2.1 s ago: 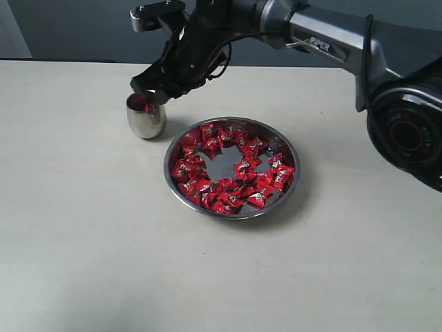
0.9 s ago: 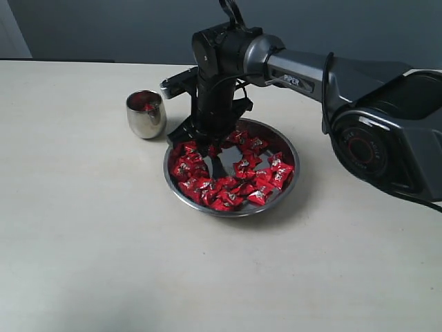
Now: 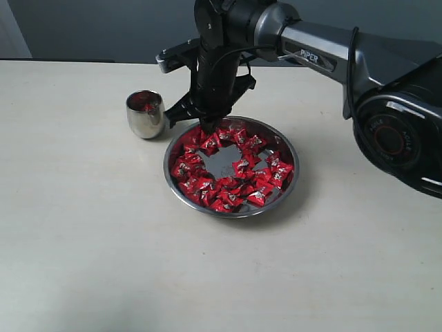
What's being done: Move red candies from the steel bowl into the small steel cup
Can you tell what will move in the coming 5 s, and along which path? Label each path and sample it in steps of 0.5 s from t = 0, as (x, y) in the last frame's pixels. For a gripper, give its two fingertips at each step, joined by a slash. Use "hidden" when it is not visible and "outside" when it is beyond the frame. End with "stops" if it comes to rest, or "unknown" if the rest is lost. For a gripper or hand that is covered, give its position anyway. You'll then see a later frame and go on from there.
red wrapped candy: (198, 169) (198, 169) (198, 169) (200, 172) hidden hidden hidden (149, 105) stops
robot's right gripper: (204, 133)/(204, 133) (170, 154)/(189, 144) (182, 173)/(198, 165) (189, 181)/(203, 174) (199, 177)/(202, 176) (198, 162)/(198, 162) (157, 101)/(157, 101) (143, 93)/(143, 93) (152, 111)/(171, 103) (202, 155)/(219, 145) (224, 172)/(242, 161)

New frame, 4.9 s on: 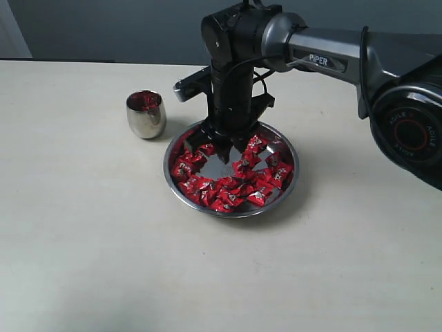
red wrapped candy: (242, 167) (245, 169) (248, 171) (250, 165) hidden hidden hidden hidden hidden (148, 97) (147, 99)
red wrapped candy: (246, 176) (247, 177) (245, 178) (237, 178) (228, 172) (224, 163) (224, 163) (219, 160) (220, 153) stops
robot's right gripper: (219, 162)/(236, 151) (232, 176)/(249, 165) (238, 183)/(252, 173) (240, 175)/(247, 169) (213, 162)/(222, 157) (210, 166)/(225, 157) (215, 172)/(228, 163) (224, 166)/(224, 166) (203, 127)/(203, 127) (146, 84)/(147, 84) (140, 88)/(141, 88)

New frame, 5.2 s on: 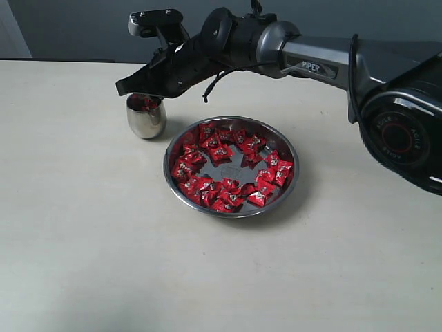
red wrapped candy: (220, 153) (220, 153) (220, 153) (220, 154) (221, 156) (193, 134) (155, 104) (151, 104) hidden (151, 104) (151, 104)
robot's right gripper: (135, 93)/(144, 92) (142, 105)/(157, 100) (203, 148)/(216, 140) (214, 153)/(227, 145) (213, 162)/(226, 154) (216, 147)/(217, 147) (146, 88)/(146, 88) (138, 95)/(152, 93) (182, 134)/(194, 127) (203, 145)/(215, 137) (205, 153)/(216, 146)

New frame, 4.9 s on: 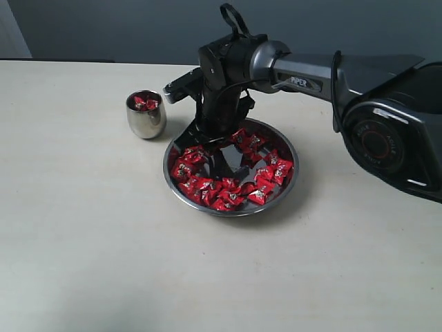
red wrapped candy: hidden hidden (207, 133) (175, 114) (149, 101) (148, 101) (147, 98) stops
robot's right gripper: (205, 153)/(216, 146) (208, 154)/(215, 149) (213, 138)/(213, 138) (145, 78)/(145, 78) (140, 95)/(148, 93) (134, 88)/(147, 84) (195, 150)/(206, 143) (215, 185)/(226, 177) (215, 185)/(226, 177) (213, 186)/(228, 175) (217, 193)/(229, 184)

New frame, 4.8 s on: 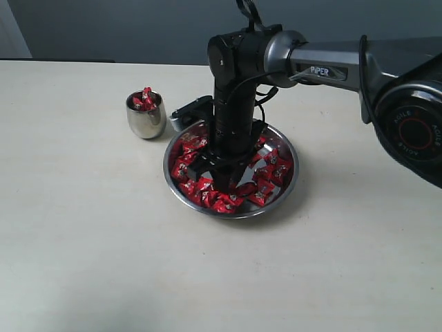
red wrapped candy: (230, 185) hidden hidden (147, 89) (144, 103) (139, 102) stops
robot's right gripper: (215, 194)/(230, 183) (223, 189)/(223, 188) (185, 124)/(185, 124) (141, 81)/(141, 81) (139, 98)/(143, 98) (124, 82)/(138, 79) (127, 56)/(130, 55) (165, 57)/(165, 57) (334, 128)/(334, 128) (399, 170)/(399, 170) outside

